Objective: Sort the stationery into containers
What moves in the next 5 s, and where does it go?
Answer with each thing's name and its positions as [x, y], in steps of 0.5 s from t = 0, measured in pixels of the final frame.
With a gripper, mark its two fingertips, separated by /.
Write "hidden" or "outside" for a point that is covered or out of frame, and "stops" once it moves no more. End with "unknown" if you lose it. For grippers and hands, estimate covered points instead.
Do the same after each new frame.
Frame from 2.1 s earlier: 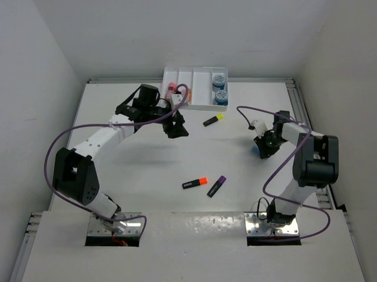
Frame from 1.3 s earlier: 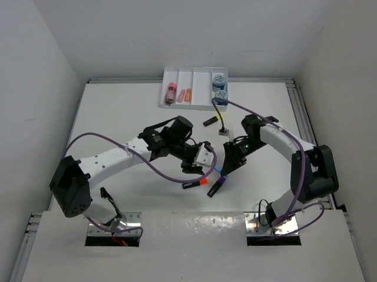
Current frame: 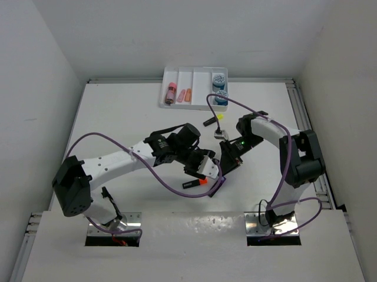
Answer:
small blue eraser: [219, 175] [217, 175] [216, 175] hidden hidden hidden [188, 79] [186, 84] [184, 88] stops
robot's left gripper: [211, 163]/[206, 174] [206, 153]/[202, 166] [209, 157]/[204, 169] [212, 169]/[208, 177] [205, 172]/[204, 175] [189, 99]/[191, 100] [186, 82]/[188, 83] [178, 82]/[192, 85] [153, 72]/[170, 82] [140, 121]/[157, 129] [118, 113]/[140, 116]
robot's right gripper: [218, 175]/[219, 176] [217, 175]/[218, 176] [216, 177]/[217, 177] [214, 177]/[215, 177] [216, 159]/[218, 160] [240, 142]/[250, 139] [242, 150]/[253, 146] [241, 157]/[250, 153] [229, 181]/[233, 171] [222, 187]/[230, 181] [210, 181]/[222, 180]

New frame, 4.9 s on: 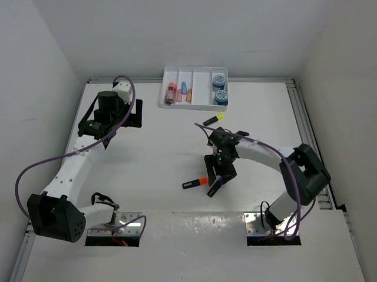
purple-capped black highlighter: [216, 186] [218, 186] [219, 186] hidden hidden hidden [215, 130] [195, 85] [200, 94] [204, 96] [204, 96]
robot's left gripper: [120, 113]/[141, 117] [117, 110]/[139, 113] [117, 107]/[138, 108] [115, 104]/[137, 105] [116, 101]/[137, 103] [111, 101]/[133, 102] [110, 101]/[132, 103] [115, 104]/[136, 106] [128, 113]/[147, 118] [172, 163]/[178, 180] [187, 177]/[191, 192]
robot's right gripper: [211, 185]/[223, 183] [215, 181]/[227, 182] [219, 180]/[223, 181] [228, 154]/[232, 154] [225, 140]/[239, 138] [225, 140]/[233, 139] [221, 140]/[224, 139] [196, 89]/[199, 88] [197, 95]/[206, 94] [221, 84]/[235, 86] [247, 121]/[261, 125]

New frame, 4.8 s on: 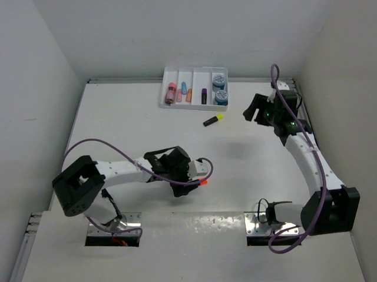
orange-capped black highlighter: [195, 183] [196, 180] [197, 125] [200, 81] [201, 85] [196, 91] stops
yellow-capped black highlighter: [213, 120] [213, 120] [213, 120] [213, 120] [213, 120] [213, 120] hidden [213, 120] [211, 119] [207, 107] [203, 95]
robot's left gripper: [183, 177]/[187, 193] [192, 178]/[194, 184] [192, 125]/[196, 129] [199, 79]/[204, 80] [198, 84]/[206, 86] [181, 74]/[193, 76] [123, 71]/[138, 69] [127, 84]/[142, 83] [125, 84]/[139, 83] [126, 88]/[140, 87] [126, 96]/[140, 95]
robot's right gripper: [244, 112]/[259, 115] [246, 121]/[260, 125] [243, 125]/[256, 130] [238, 133]/[251, 139] [237, 135]/[249, 140] [218, 123]/[231, 128] [200, 120]/[213, 124] [204, 120]/[218, 124] [210, 121]/[219, 124] [220, 132]/[224, 133] [205, 119]/[209, 119]

